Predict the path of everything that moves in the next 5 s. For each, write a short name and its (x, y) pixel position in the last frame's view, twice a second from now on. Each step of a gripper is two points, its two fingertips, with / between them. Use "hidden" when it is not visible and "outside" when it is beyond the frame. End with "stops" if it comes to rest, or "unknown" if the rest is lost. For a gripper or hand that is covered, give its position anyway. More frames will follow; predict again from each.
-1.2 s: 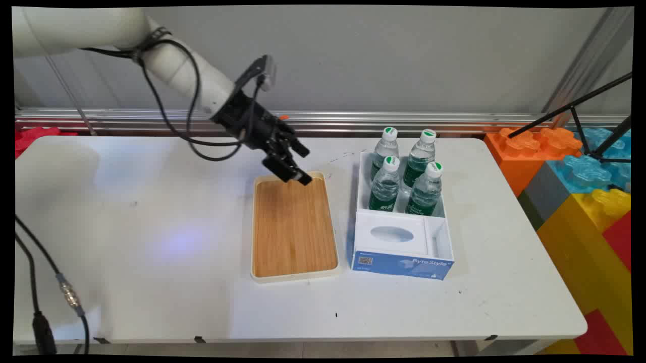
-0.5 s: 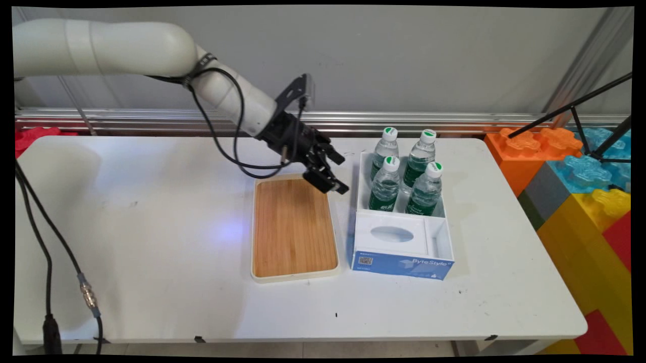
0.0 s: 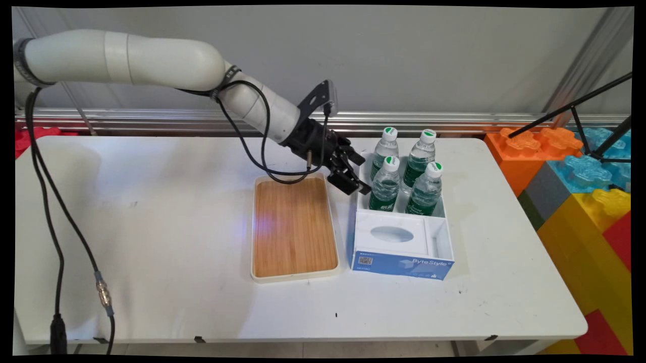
water bottle with green label: (385, 192) (385, 192) (385, 192) (385, 192) (384, 191) (384, 189) (380, 186) (350, 180) (321, 175) (295, 176) (289, 204)
robot gripper: (367, 191)/(362, 161) (379, 192)/(374, 163) (384, 193)/(379, 165) (389, 195)/(384, 168) (393, 195)/(388, 169) (393, 191)/(388, 169) (389, 186)/(385, 168) (359, 179)/(357, 161) (329, 172)/(329, 153) (302, 173)/(304, 154) (293, 205)/(295, 184)

